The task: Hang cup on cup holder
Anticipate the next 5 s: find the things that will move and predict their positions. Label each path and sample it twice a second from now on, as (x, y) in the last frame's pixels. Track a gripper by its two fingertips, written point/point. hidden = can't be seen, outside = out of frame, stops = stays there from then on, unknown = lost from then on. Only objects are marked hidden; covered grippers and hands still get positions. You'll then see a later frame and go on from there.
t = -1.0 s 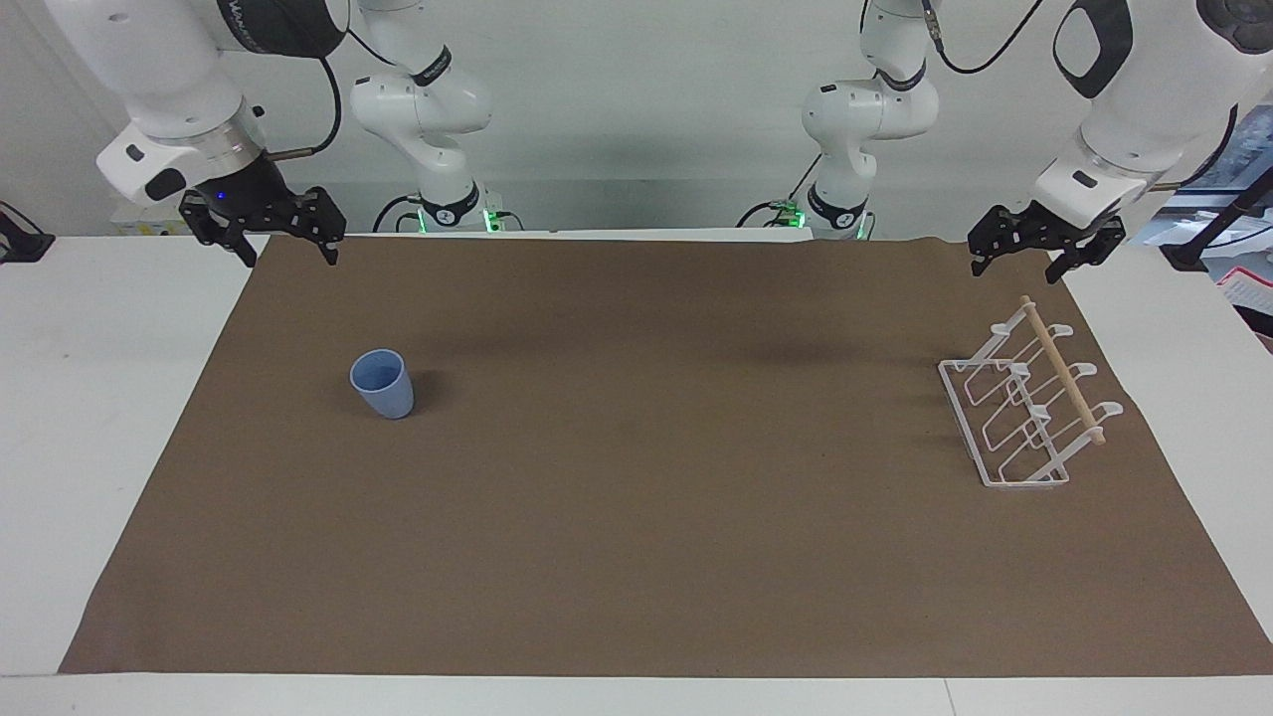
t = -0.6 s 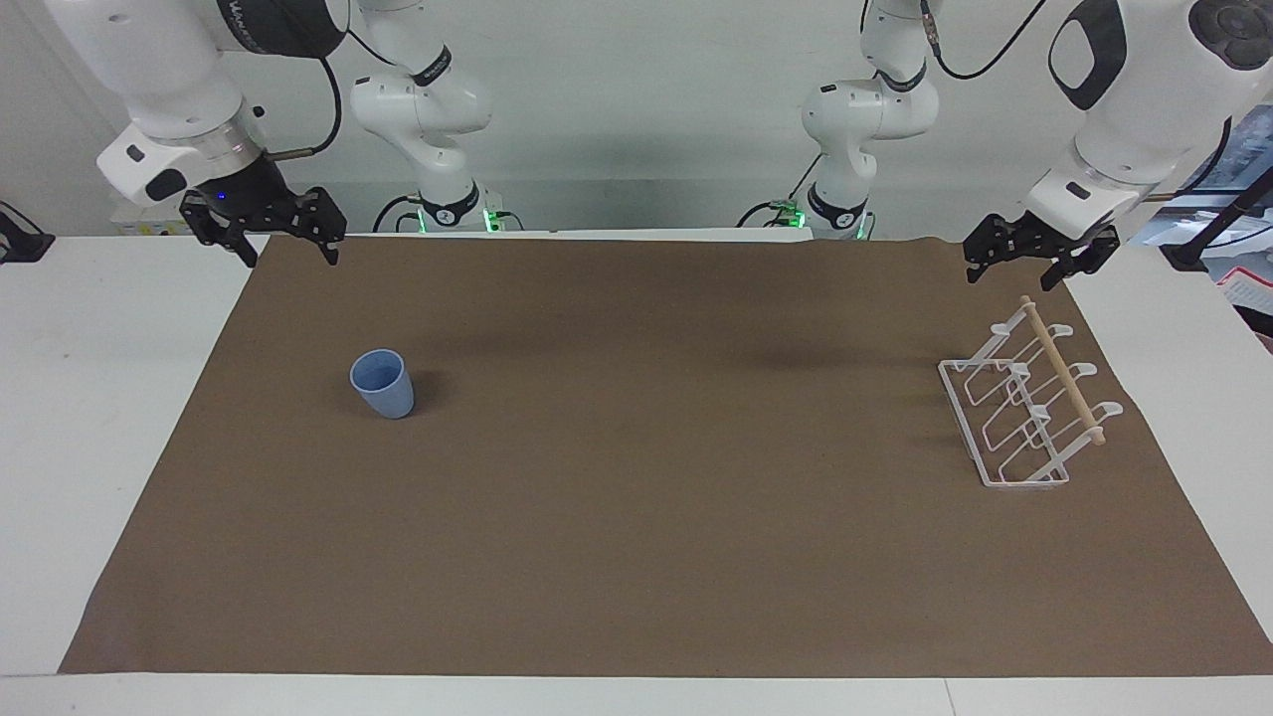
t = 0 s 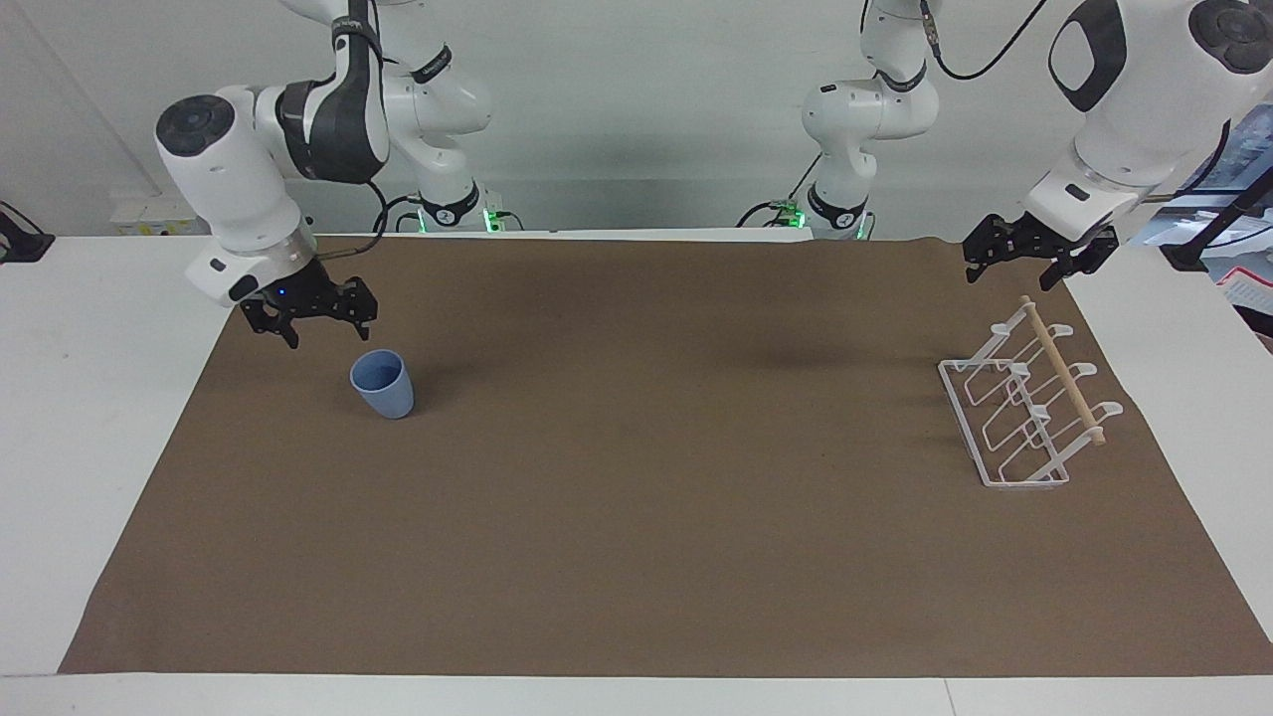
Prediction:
blue plastic cup: (384, 384) (384, 384) (384, 384) (384, 369) (466, 316) (589, 280) (705, 265) (732, 253) (743, 256) (775, 265) (913, 301)
robot's left gripper: (969, 275)/(1036, 281) (961, 275)/(1028, 281) (944, 278)/(1009, 279) (947, 282)/(1008, 274) (934, 295)/(970, 263) (873, 287)/(885, 241) (803, 274)/(791, 219) (772, 279)/(759, 225) (743, 292)/(736, 253) (795, 306)/(786, 268) (951, 328)/(940, 291)
robot's right gripper: (298, 344)/(363, 336) (316, 372)/(376, 361) (344, 391)/(378, 384) (362, 379)/(365, 378) (446, 332)/(449, 330) (574, 292)/(576, 291) (700, 276)/(702, 275) (724, 266)/(726, 265) (726, 264)/(728, 263) (697, 285)/(719, 269) (511, 349)/(554, 328)

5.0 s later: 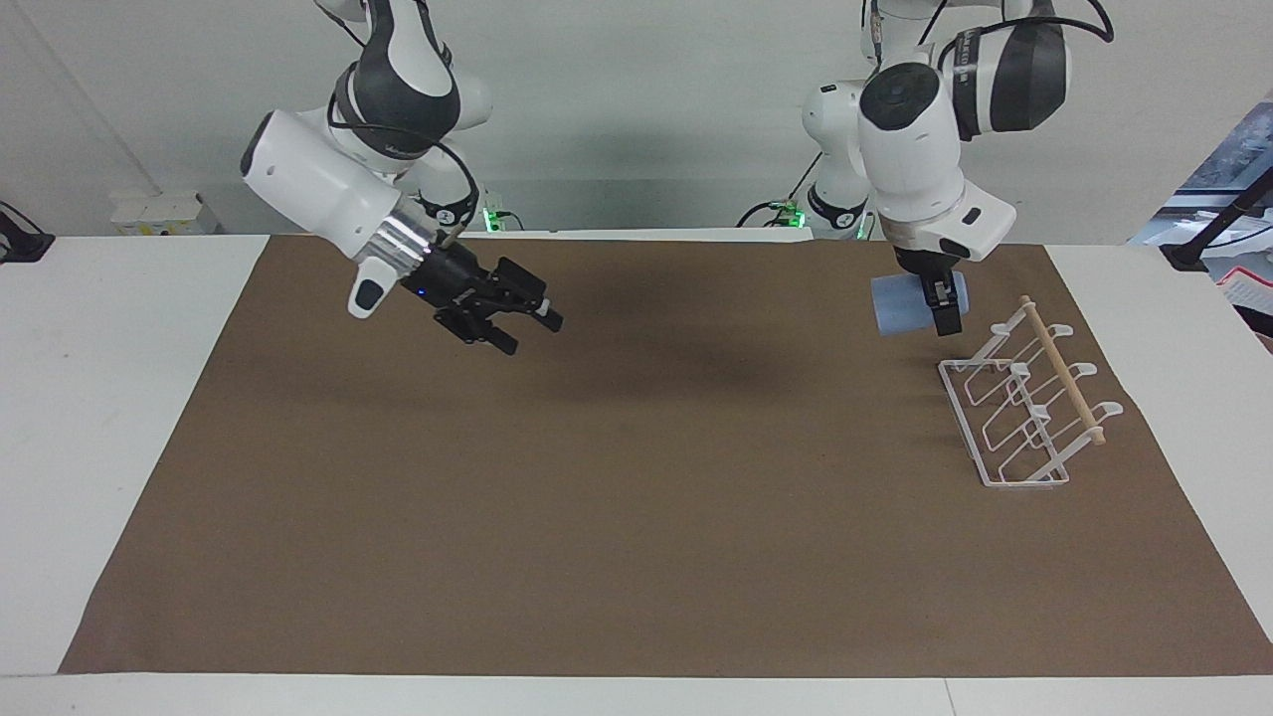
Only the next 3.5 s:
blue plastic cup: (917, 302) (1037, 338) (1053, 378) (1041, 402) (1024, 423) stops
robot's left gripper: (954, 329)/(944, 292) (1089, 348)/(1075, 306) (1109, 389)/(1089, 349) (1076, 412)/(1059, 373) (1062, 443)/(1047, 386) (1113, 424)/(1114, 361) (1065, 384)/(1106, 338) (998, 303)/(1064, 293)
robot's right gripper: (506, 350)/(549, 330) (339, 324)/(404, 318) (259, 258)/(333, 255) stops

